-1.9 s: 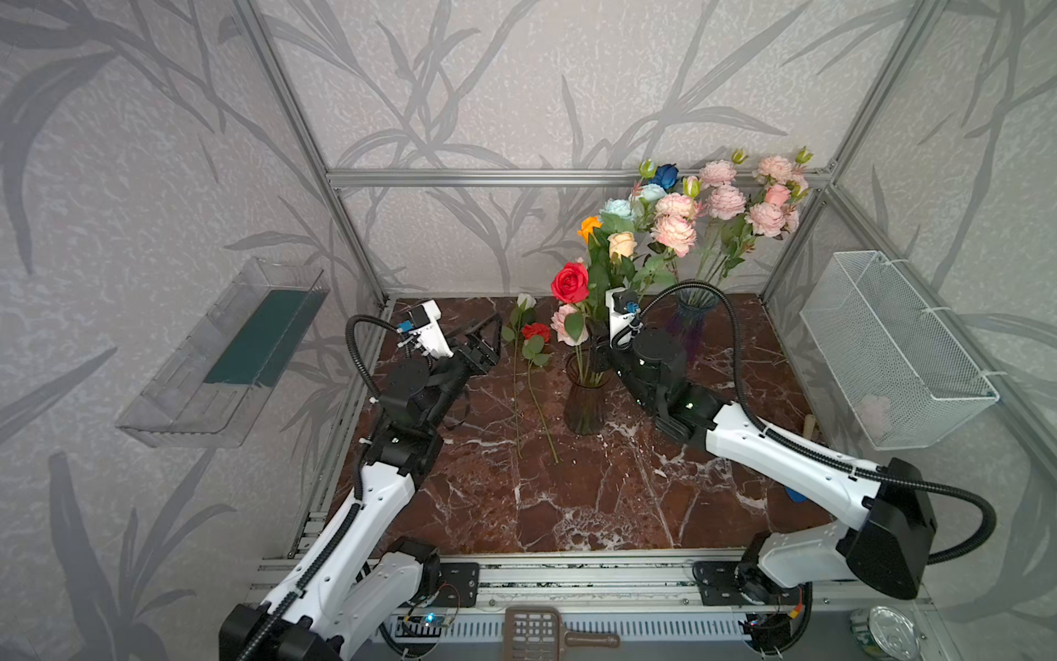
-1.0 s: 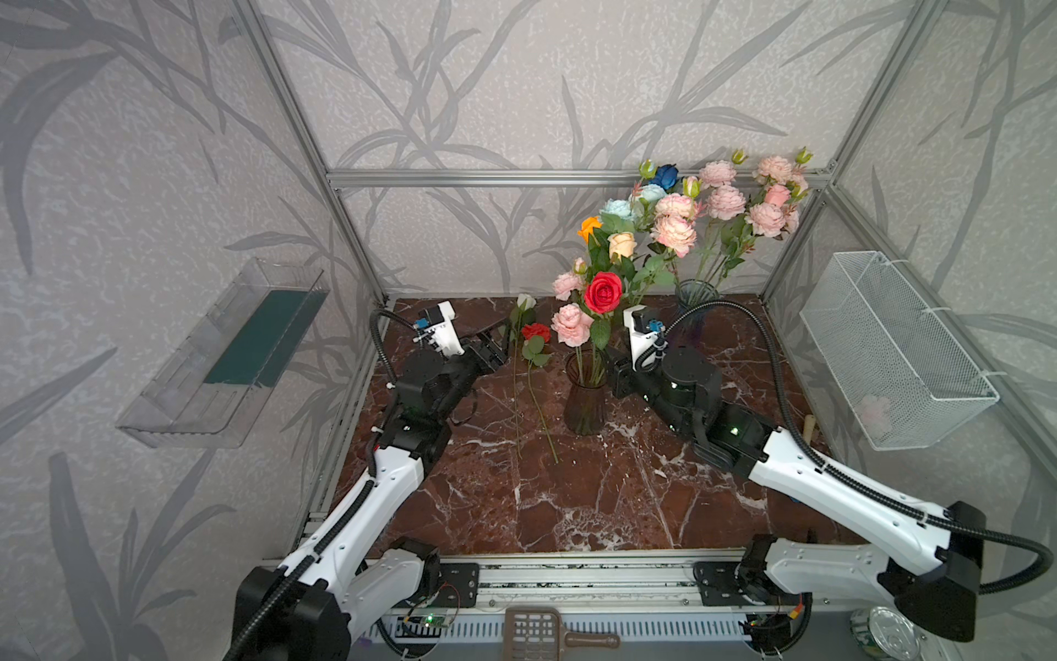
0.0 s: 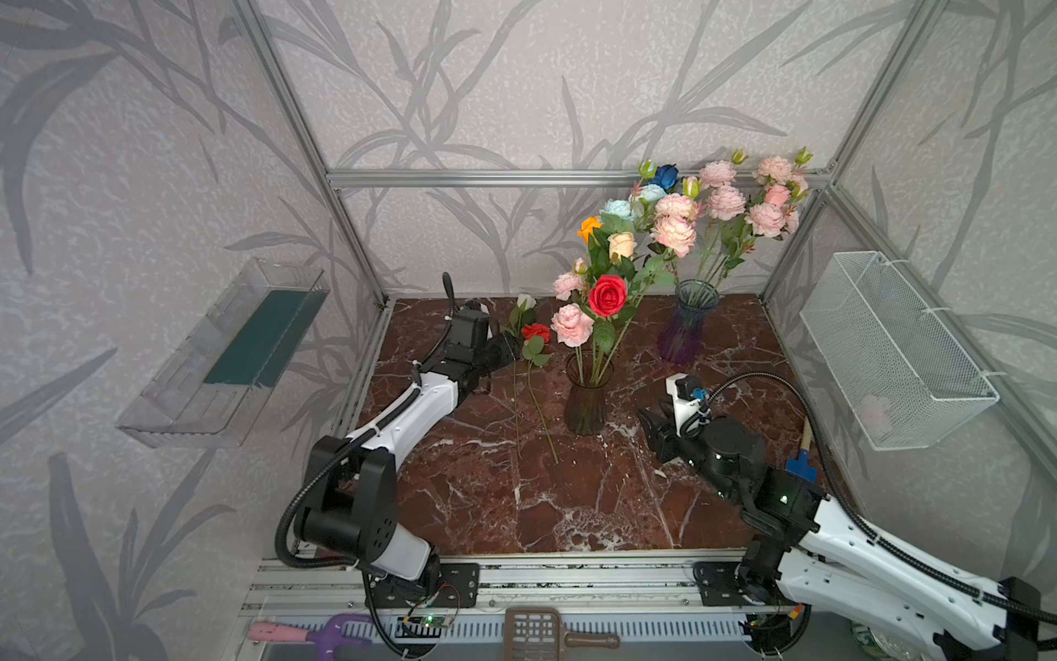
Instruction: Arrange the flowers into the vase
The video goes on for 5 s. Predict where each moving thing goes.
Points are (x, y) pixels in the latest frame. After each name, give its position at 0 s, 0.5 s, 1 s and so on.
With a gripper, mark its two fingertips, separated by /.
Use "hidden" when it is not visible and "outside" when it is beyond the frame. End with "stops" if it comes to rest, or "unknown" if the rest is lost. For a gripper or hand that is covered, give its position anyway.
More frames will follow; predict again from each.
white rose: (519, 347) (519, 347) (519, 347) (509, 327) (500, 306) (491, 286) (527, 281) (528, 283) (530, 281) (582, 272) (597, 258)
robot's left gripper: (503, 348)/(519, 342) (509, 340)/(519, 338) (512, 361)/(522, 361) (513, 364)/(514, 364) (501, 332)/(502, 332) (502, 311)/(502, 311) (539, 321)/(539, 321) (542, 327)/(542, 327) (531, 318)/(548, 336) (446, 320)/(473, 318) (435, 331)/(460, 319)
robot's right gripper: (637, 407)/(656, 400) (639, 423)/(657, 416) (644, 429)/(661, 422) (645, 430)/(662, 424) (640, 429)/(657, 422) (623, 405)/(640, 395) (561, 374)/(577, 357) (539, 360)/(544, 355) (544, 354)/(544, 354) (606, 357)/(606, 356) (619, 321)/(620, 321)

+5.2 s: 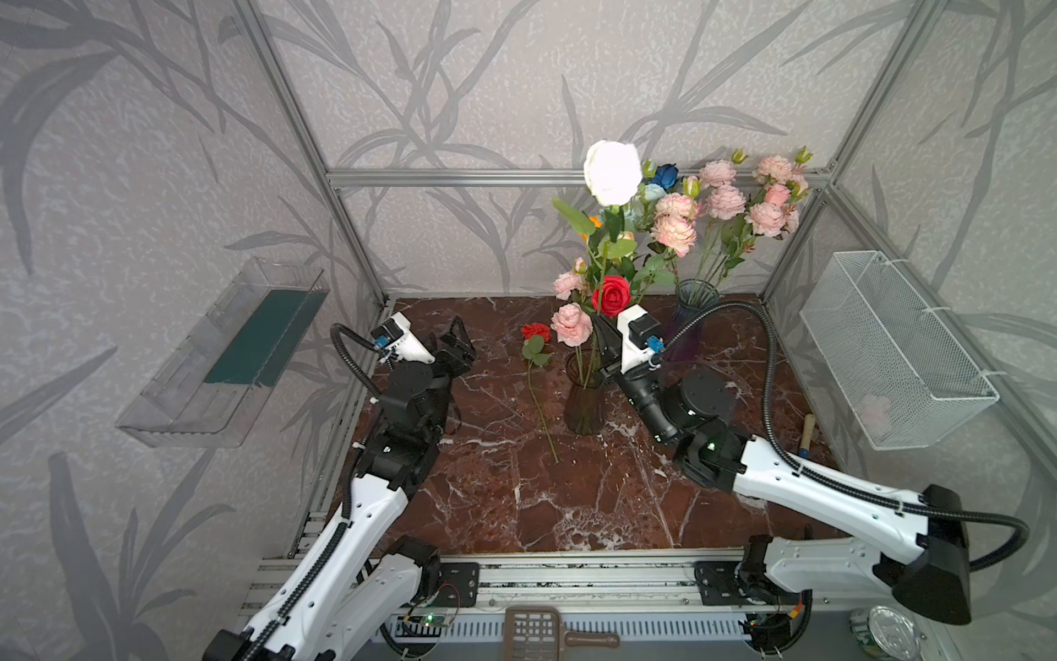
crimson red rose: (603, 332) (612, 325) (620, 318) (629, 311) (637, 316) (644, 321) stops
white rose: (603, 253) (604, 281) (605, 309) (606, 337) (618, 355) (629, 373) (630, 384) (638, 386) stops
robot's left gripper: (434, 332)/(458, 319) (430, 331)/(451, 317) (431, 332)/(449, 317) (438, 334)/(457, 319) (444, 335)/(462, 320) (452, 338)/(470, 324) (461, 340)/(478, 326) (465, 342)/(482, 329) (475, 343)/(492, 331) (506, 344)/(519, 338) (528, 383)/(540, 382)
robot's right gripper: (596, 314)/(596, 314) (592, 306)/(593, 306) (594, 323)/(610, 318) (599, 334)/(620, 327) (614, 347)/(637, 339) (630, 363)/(654, 353) (629, 384)/(658, 370) (646, 396)/(676, 382) (668, 395)/(699, 387) (681, 424)/(709, 421) (680, 436)/(706, 434)

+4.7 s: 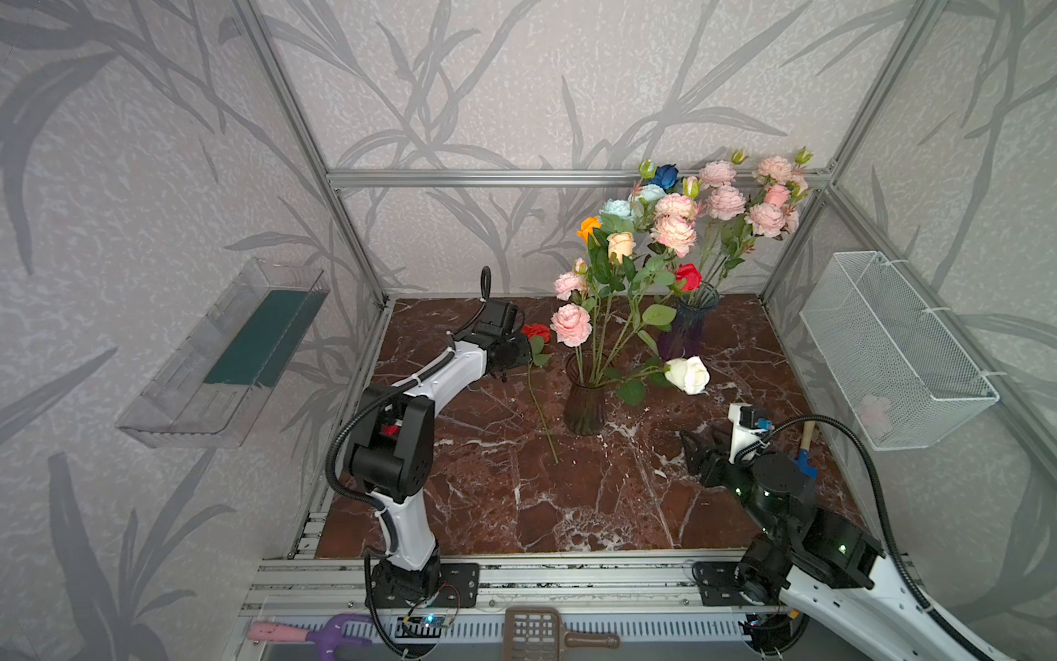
orange-red rose: (538, 382) (538, 382) (538, 382) (535, 369) (503, 325) (507, 288) (526, 278) (583, 262) (612, 276) (625, 315) (635, 357)
robot's left gripper: (518, 356)/(530, 352) (528, 390)/(536, 389) (531, 391)/(535, 391) (527, 376)/(527, 376) (501, 345)/(501, 345) (504, 316)/(504, 316) (525, 320)/(525, 320) (566, 290)/(566, 290) (593, 291)/(593, 291) (574, 319)/(600, 334) (510, 331)/(555, 349)
robot's right gripper: (682, 430)/(709, 427) (679, 437)/(705, 435) (680, 438)/(706, 436) (678, 435)/(703, 433) (675, 427)/(697, 419) (674, 415)/(691, 402) (677, 412)/(700, 403) (676, 416)/(700, 408) (689, 417)/(714, 410) stops

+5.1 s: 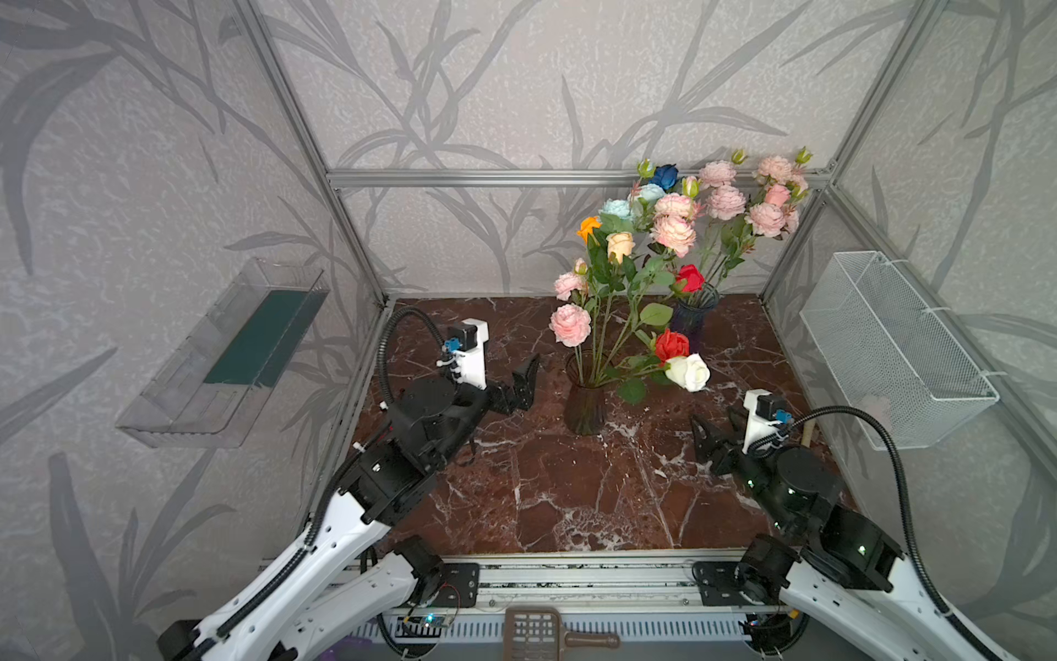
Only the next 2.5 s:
robot's left gripper: (494, 341)/(540, 355) (427, 397)/(476, 394) (397, 412)/(440, 400) (416, 396)/(455, 390) (417, 385)/(456, 379) (417, 385)/(456, 379)
robot's right gripper: (691, 413)/(724, 408) (706, 399)/(757, 400) (703, 395)/(750, 394) (679, 406)/(719, 401) (684, 380)/(724, 378) (683, 381)/(722, 380)

